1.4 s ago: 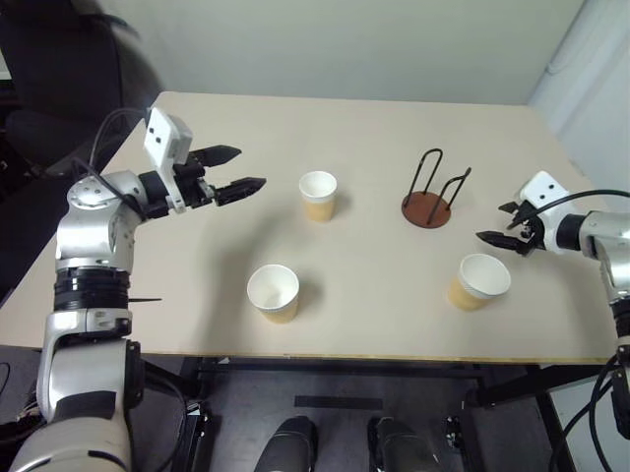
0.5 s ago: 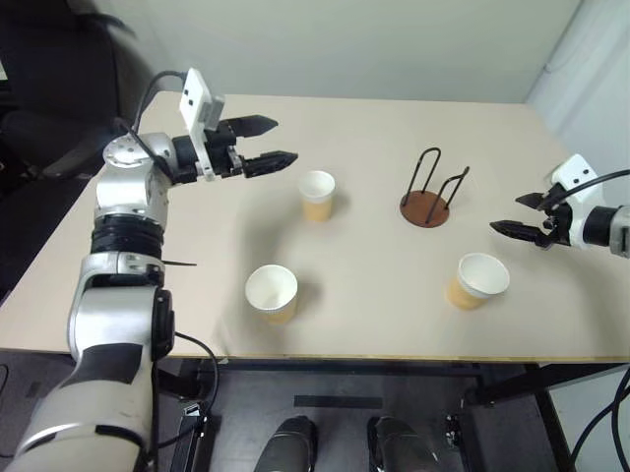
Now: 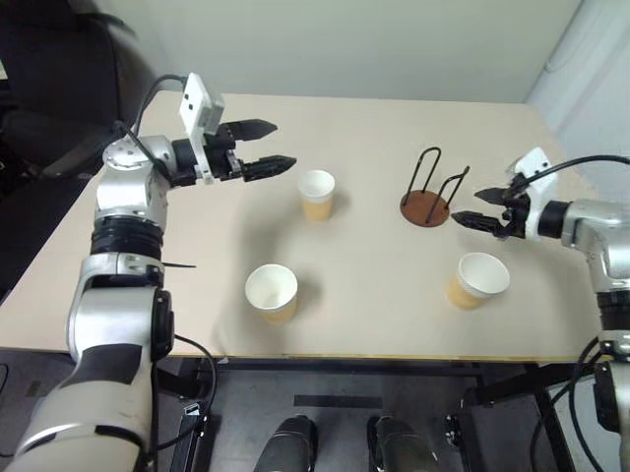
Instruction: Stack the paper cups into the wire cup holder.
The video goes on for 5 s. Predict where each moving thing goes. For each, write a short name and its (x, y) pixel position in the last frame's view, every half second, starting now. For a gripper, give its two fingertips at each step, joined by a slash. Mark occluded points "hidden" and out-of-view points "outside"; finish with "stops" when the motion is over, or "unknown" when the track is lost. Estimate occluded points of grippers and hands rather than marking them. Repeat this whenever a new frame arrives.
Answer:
wire cup holder with wooden base: (432, 194) (432, 194) (432, 194) (432, 194) (433, 194) (419, 200) (394, 226) (378, 247) (377, 252) (380, 254) (384, 257)
left gripper: (278, 128)/(296, 160) (275, 129)/(293, 162) (272, 130)/(291, 164) (280, 151)/(291, 185) (284, 168)/(291, 202) (280, 171)/(287, 204) (278, 170)/(285, 203) (278, 168)/(285, 202) (280, 168)/(286, 201) (281, 165)/(287, 199) (282, 163)/(288, 198)
right gripper: (474, 195)/(451, 215) (460, 193)/(439, 212) (446, 191)/(426, 209) (438, 190)/(420, 209) (432, 195)/(421, 206) (418, 207)/(414, 211) (398, 234)/(395, 238) (385, 255)/(382, 260) (383, 259)/(380, 267) (386, 257)/(381, 281) (389, 255)/(382, 295)

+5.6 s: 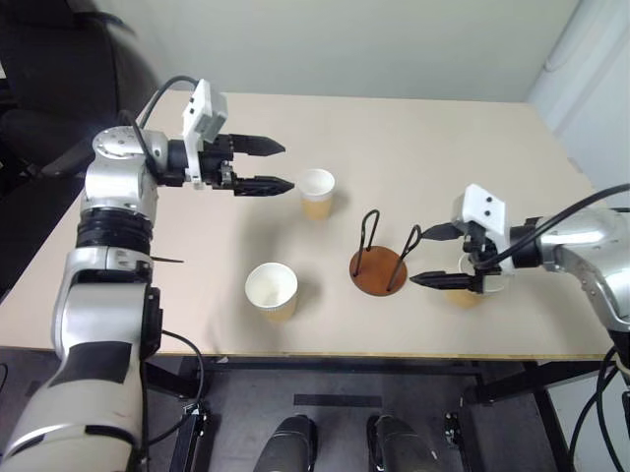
tan and white paper cup: (317, 196) (317, 196) (318, 195) (321, 195) (323, 195) (323, 193) (328, 168) (338, 141) (371, 132) (398, 163) (407, 184)
tan and white paper cup: (273, 293) (273, 293) (274, 292) (277, 290) (280, 289) (282, 288) stops
left gripper: (285, 149)/(294, 186) (297, 151)/(298, 195) (308, 168)/(300, 209) (313, 168)/(305, 206) (316, 174)/(309, 213) (322, 184)/(318, 206) (331, 166)/(327, 185) (341, 141)/(339, 160) (372, 134)/(370, 155) (396, 163)/(393, 184) (405, 183)/(401, 204)
right gripper: (420, 235)/(409, 279) (469, 180)/(451, 224) (482, 169)/(463, 214) (483, 168)/(465, 213) (484, 168)/(465, 214) (483, 172)/(464, 218) (486, 177)/(470, 224) (486, 175)/(476, 222) (502, 166)/(491, 215) (509, 168)/(498, 217) (509, 175)/(499, 223)

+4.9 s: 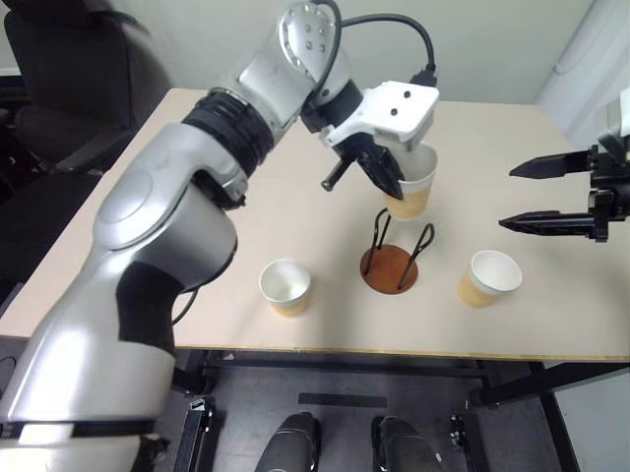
tan and white paper cup: (408, 180) (403, 197) (400, 212) (396, 249) (394, 250) (394, 250) (393, 250) (391, 249) stops
tan and white paper cup: (489, 278) (489, 278) (489, 278) (489, 278) (489, 278) (489, 278) (490, 276) (493, 262) (496, 226) (459, 219) (423, 212)
left gripper: (407, 179)/(403, 200) (402, 196)/(398, 214) (400, 209)/(395, 227) (417, 209)/(385, 250) (371, 116)/(362, 168) (328, 142)/(318, 190) (314, 152)/(305, 198) (287, 162)/(281, 207) (272, 169)/(267, 213) (288, 166)/(282, 211) (304, 163)/(297, 209)
right gripper: (509, 174)/(498, 222) (511, 176)/(500, 225) (511, 182)/(500, 230) (514, 183)/(502, 231) (503, 212)/(494, 261) (502, 253)/(503, 302) (488, 277)/(495, 323) (499, 266)/(495, 293) (508, 233)/(497, 248) (472, 225)/(461, 242) (435, 218)/(425, 235)

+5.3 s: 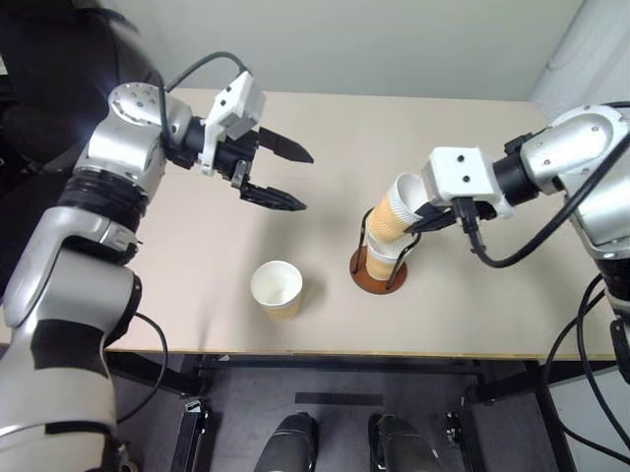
wire cup holder with wooden base: (384, 254) (387, 254) (391, 254) (396, 255) (400, 256) (403, 258) stops
tan and white paper cup: (388, 251) (390, 250) (394, 250) (398, 250) (402, 253) (405, 255) stops
tan and white paper cup: (401, 207) (402, 212) (404, 216) (408, 220) (409, 231) (410, 242) (411, 246) stops
tan and white paper cup: (277, 290) (277, 290) (277, 290) (277, 290) (277, 290) (277, 290) (277, 290) (278, 290) (279, 289) (285, 274) (307, 235)
left gripper: (314, 161)/(306, 207) (313, 163)/(305, 208) (312, 164)/(304, 210) (310, 167)/(301, 213) (304, 179)/(292, 224) (299, 191)/(283, 235) (305, 199)/(285, 241) (307, 221)/(283, 260) (309, 243)/(281, 279) (315, 240)/(290, 270) (333, 207)/(317, 227)
right gripper: (413, 213)/(404, 231) (414, 218)/(407, 235) (416, 223)/(410, 238) (421, 224)/(416, 239) (423, 214)/(421, 234) (424, 204)/(425, 229) (431, 201)/(433, 229) (440, 205)/(441, 232) (448, 208)/(449, 235) (459, 210)/(460, 237) (481, 207)/(481, 233)

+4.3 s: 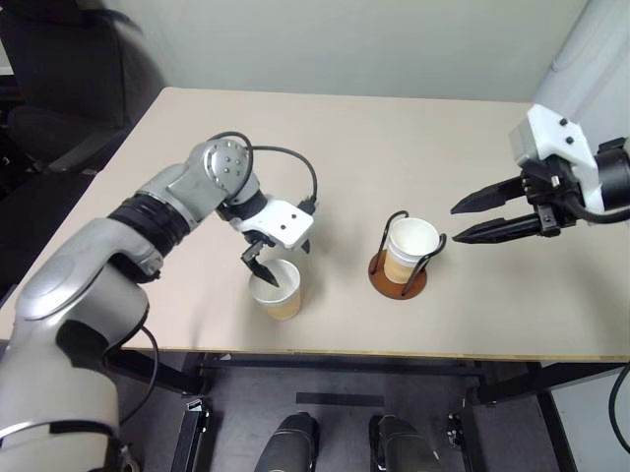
tan and white paper cup: (277, 289) (298, 250) (320, 211) (346, 180) (379, 184) (404, 192) (417, 200) (415, 209) (417, 212) (420, 216) (419, 225)
left gripper: (308, 254)/(280, 287) (326, 220)/(306, 244) (343, 187)/(333, 201) (367, 161)/(365, 168) (399, 166)/(397, 173) (427, 174)/(424, 181) (440, 184)/(436, 191) (437, 192)/(433, 199) (438, 196)/(434, 203) (440, 201)/(436, 208) (443, 200)/(432, 210)
right gripper: (450, 211)/(452, 239) (472, 209)/(473, 234) (495, 206)/(493, 230) (510, 210)/(508, 233) (546, 167)/(543, 195) (573, 172)/(566, 200) (579, 181)/(572, 208) (580, 184)/(573, 212) (581, 189)/(574, 216) (582, 192)/(575, 219) (583, 195)/(576, 222)

